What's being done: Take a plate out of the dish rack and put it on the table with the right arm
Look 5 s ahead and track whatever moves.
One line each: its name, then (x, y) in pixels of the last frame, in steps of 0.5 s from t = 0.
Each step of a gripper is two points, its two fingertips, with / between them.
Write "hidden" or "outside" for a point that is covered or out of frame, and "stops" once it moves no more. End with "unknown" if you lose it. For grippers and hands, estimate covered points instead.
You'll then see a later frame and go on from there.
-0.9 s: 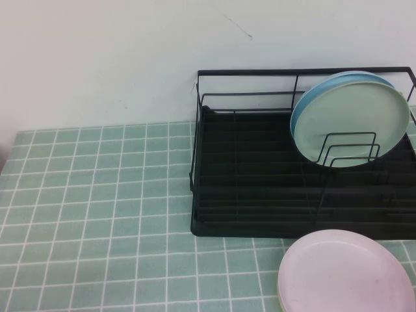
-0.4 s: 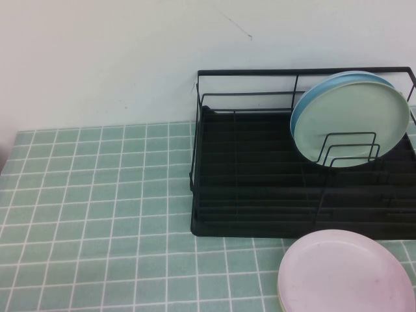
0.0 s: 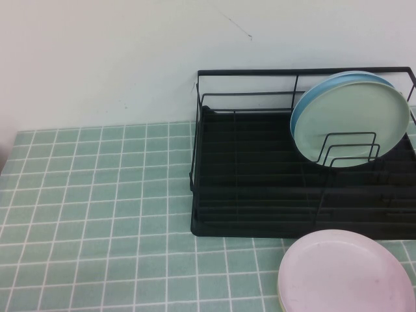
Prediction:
light green plate: (352, 124) (352, 124) (352, 124) (352, 124) (352, 124) (352, 124) (352, 124) (352, 124) (352, 124) (352, 124) (361, 99)
robot gripper: outside outside outside outside outside outside outside (376, 96)/(387, 76) (374, 99)/(383, 79) (371, 98)/(379, 83) (391, 70)/(397, 59)

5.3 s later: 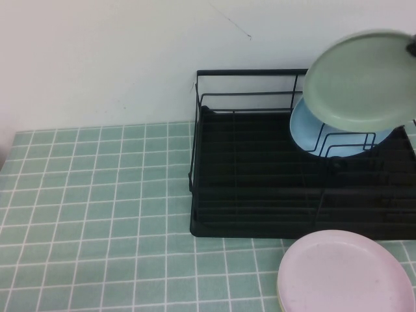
light green plate: (368, 81) (389, 156) (372, 266) (353, 274) (351, 278) (347, 282) stops
robot gripper: (406, 49)/(411, 40) outside outside (399, 263)/(404, 274) (398, 262)/(403, 273) outside outside outside outside outside outside

